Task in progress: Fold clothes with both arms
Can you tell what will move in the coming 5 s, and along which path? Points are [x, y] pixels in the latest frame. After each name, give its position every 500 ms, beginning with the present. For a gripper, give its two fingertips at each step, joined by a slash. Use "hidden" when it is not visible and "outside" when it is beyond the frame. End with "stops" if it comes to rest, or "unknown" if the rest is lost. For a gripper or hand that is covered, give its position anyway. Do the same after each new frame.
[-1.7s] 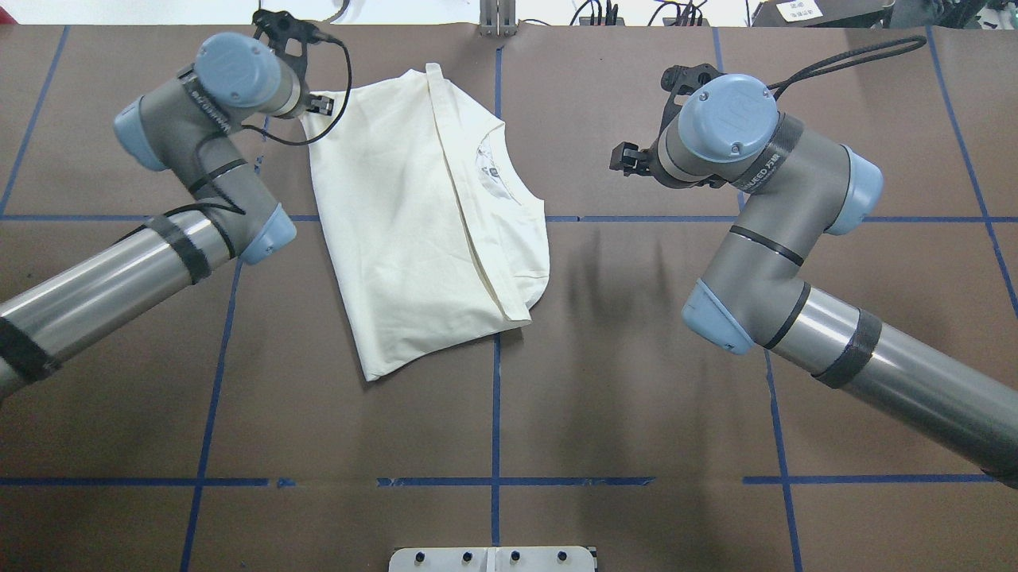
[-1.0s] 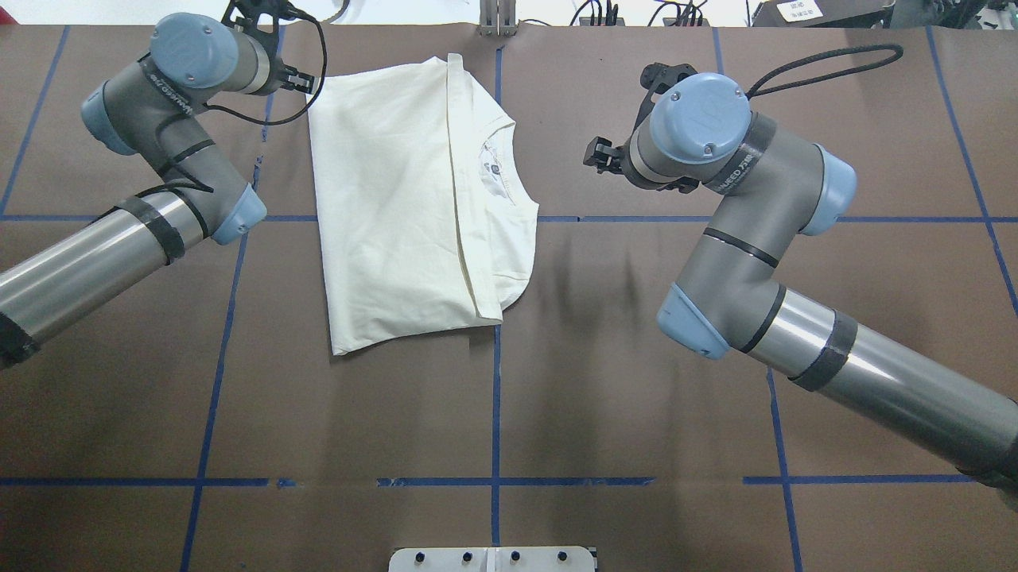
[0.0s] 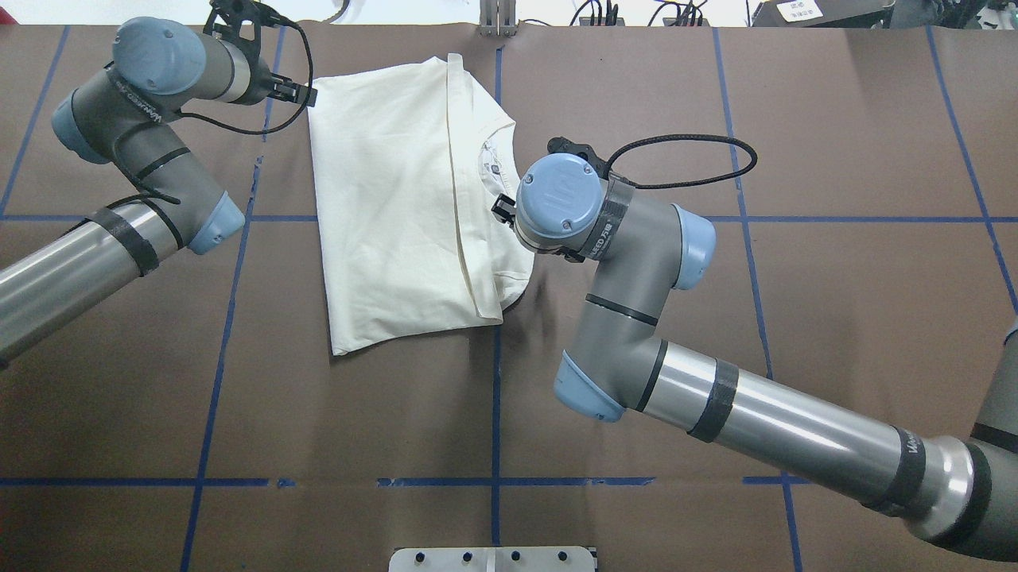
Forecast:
cream T-shirt: [414, 205] [414, 205] [414, 205] [421, 204] [451, 224] [477, 250] [485, 259] stops
robot's right gripper: [519, 228]/[554, 248] [512, 260]/[541, 276] [512, 271]/[535, 284] [529, 269]/[530, 270] [570, 285]/[572, 286] [592, 344]/[595, 345] [573, 347]/[614, 354] [548, 383]/[606, 371] [549, 392]/[593, 377] [542, 391]/[585, 374] [543, 388]/[585, 371]

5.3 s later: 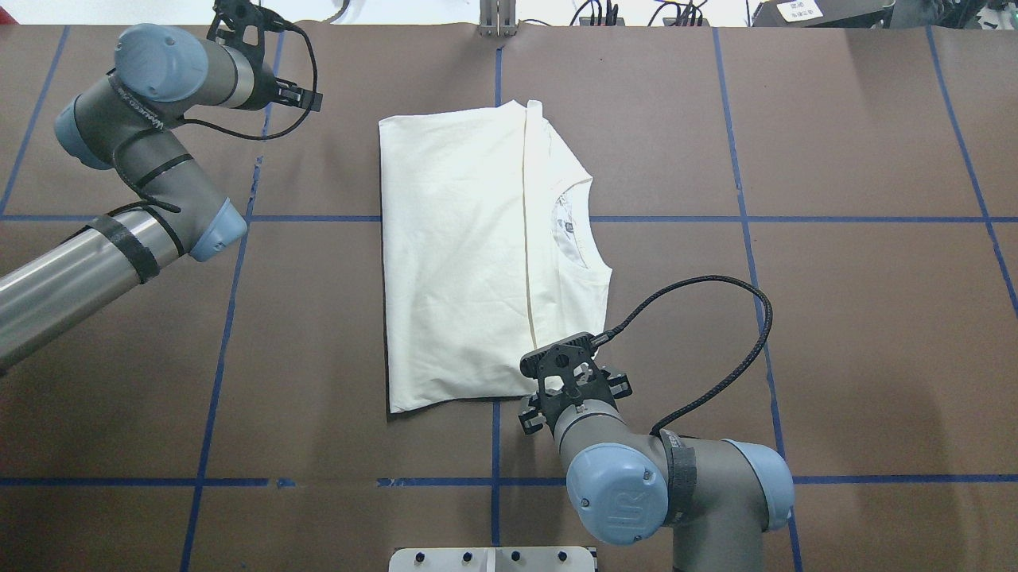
robot's left gripper: [265, 85]/[316, 102] [265, 85]/[316, 102] [265, 85]/[316, 102] [265, 85]/[316, 102] [267, 86]/[317, 103] [268, 88]/[318, 105] [271, 91]/[321, 108] [292, 104]/[342, 116] [332, 197]/[383, 195] [351, 334]/[400, 318] [380, 385]/[410, 367]
robot's right gripper: [542, 387]/[582, 371] [533, 389]/[572, 373] [540, 384]/[563, 375] [551, 376]/[551, 376] [571, 368]/[572, 368] [593, 381]/[593, 381] [584, 379]/[607, 376] [552, 347]/[615, 352] [559, 323]/[614, 350] [574, 295]/[624, 331] [578, 288]/[627, 326]

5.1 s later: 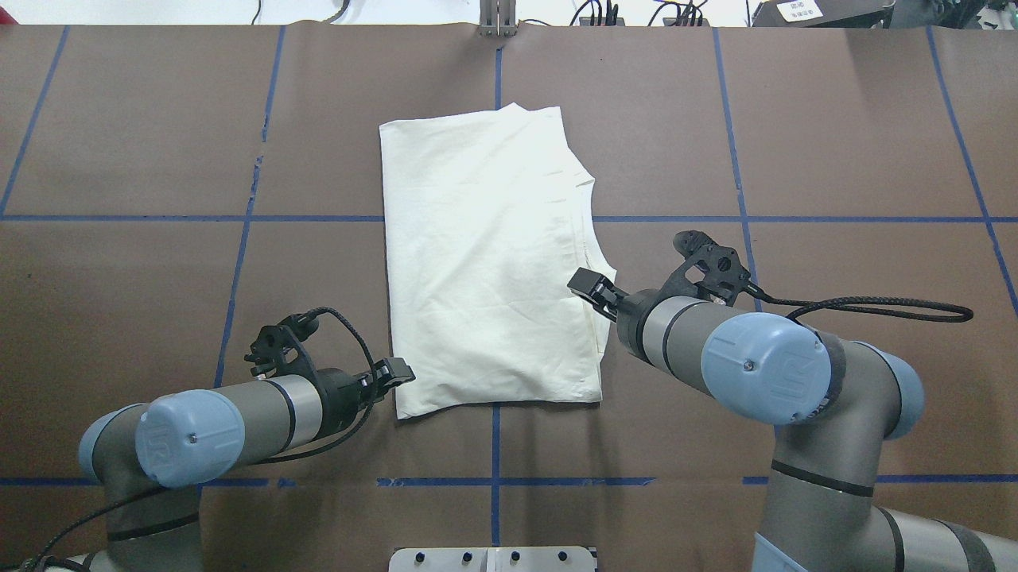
robot's left gripper: [383, 391]/[411, 373] [394, 402]/[423, 384] [402, 401]/[429, 384] [418, 392]/[418, 391] [420, 391]/[421, 391] [423, 391]/[424, 390] stops
robot's right gripper: [578, 288]/[627, 326] [579, 287]/[628, 325] [579, 288]/[628, 326] [581, 290]/[628, 327] [587, 305]/[625, 336] [581, 311]/[623, 343] [572, 320]/[613, 349] [577, 331]/[618, 359] [577, 338]/[610, 360] [584, 344]/[595, 352] [585, 341]/[587, 343]

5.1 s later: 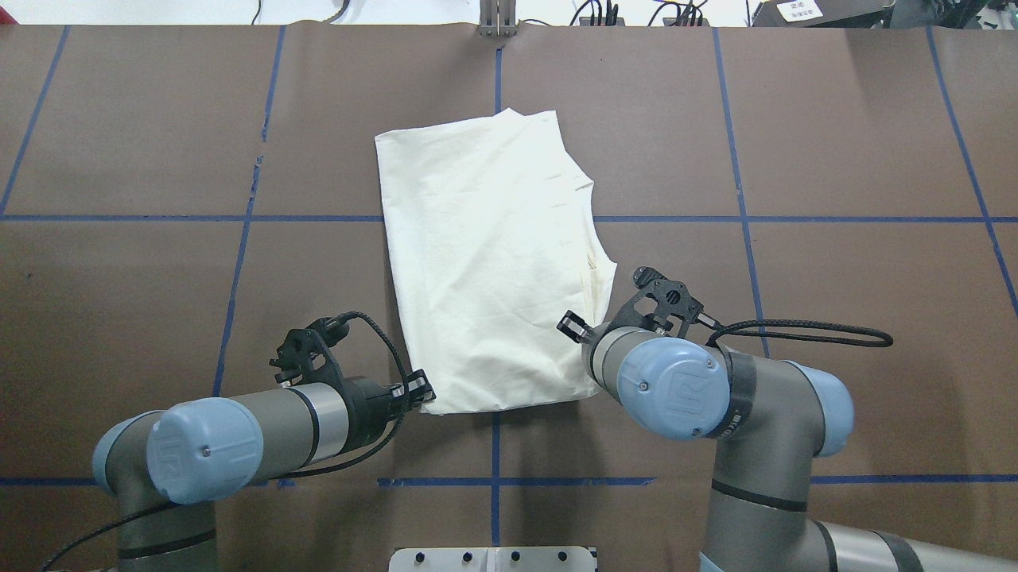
cream T-shirt: [490, 265] [487, 317] [479, 323] [474, 301] [472, 298] [471, 295] [471, 293] [470, 288] stops
robot's left gripper: [430, 392]/[431, 392] [409, 416]/[410, 416] [397, 363]/[398, 363] [378, 258]/[380, 257] [380, 233]/[381, 232] [373, 231]/[384, 229] [331, 205]/[386, 206] [324, 201]/[385, 202] [325, 202]/[386, 203] [328, 205]/[388, 206] [332, 245]/[385, 251]
robot's right gripper: [587, 340]/[590, 342] [609, 369]/[612, 371] [599, 357]/[602, 359] [577, 284]/[580, 286] [546, 243]/[548, 244] [535, 226]/[556, 239] [495, 220]/[552, 243] [491, 259]/[549, 270] [518, 239]/[573, 245] [531, 176]/[585, 185] [528, 121]/[584, 135]

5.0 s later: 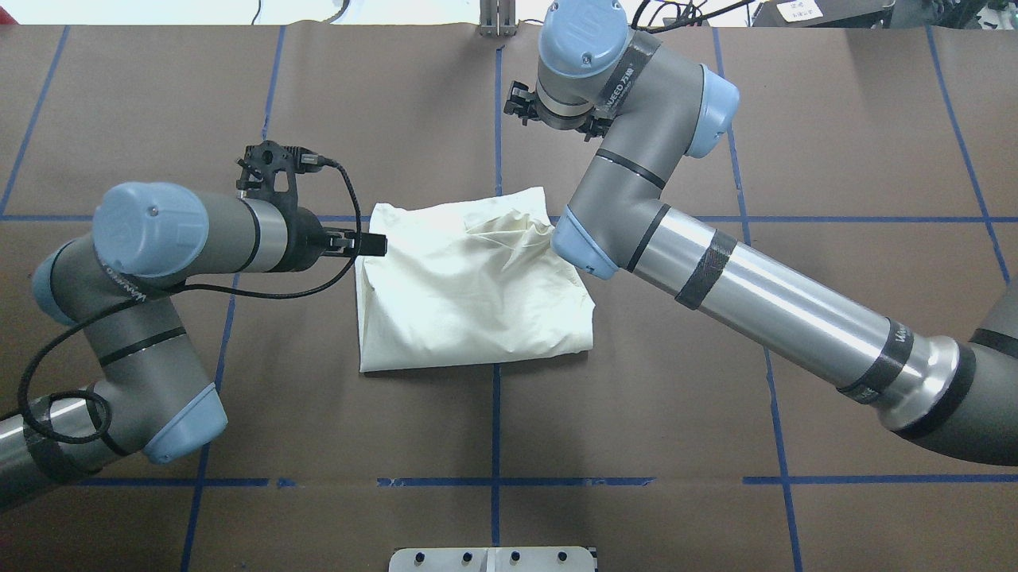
cream T-shirt: [469, 284] [469, 284] [469, 284] [469, 284] [467, 288] [456, 297] [442, 309] [439, 320] [436, 325] stops
robot's left gripper: [331, 243]/[385, 248] [359, 284]/[402, 294] [374, 299]/[400, 306] [372, 308]/[396, 315] [379, 332]/[388, 335] [380, 344]/[381, 344] [358, 360]/[358, 360] [357, 388]/[358, 388] [355, 401]/[356, 401] [346, 403]/[362, 419] [303, 345]/[330, 370]

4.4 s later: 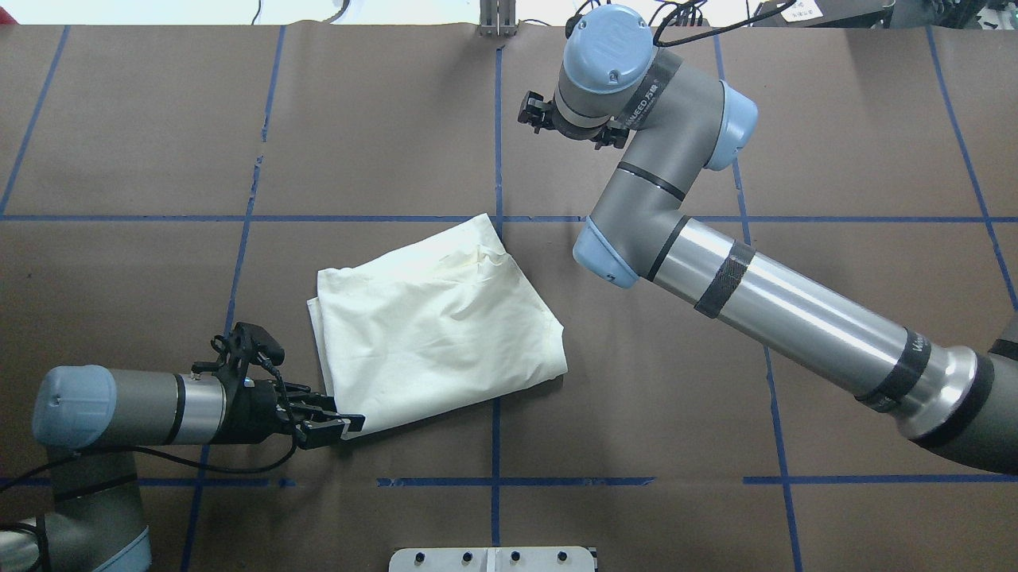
robot's left gripper: [351, 408]/[362, 419] [303, 350]/[329, 377] [329, 347]/[363, 352] [364, 397]/[402, 394] [361, 416]/[400, 414] [358, 418]/[397, 416] [351, 363]/[403, 361] [244, 205]/[308, 225] [2, 67]/[67, 113] outside outside
robot's right gripper: [539, 129]/[594, 144] [537, 127]/[593, 142] [546, 126]/[602, 141] [548, 125]/[604, 140] [549, 125]/[605, 140] [551, 122]/[607, 137] [596, 106]/[656, 115] [779, 88]/[846, 77] outside outside outside

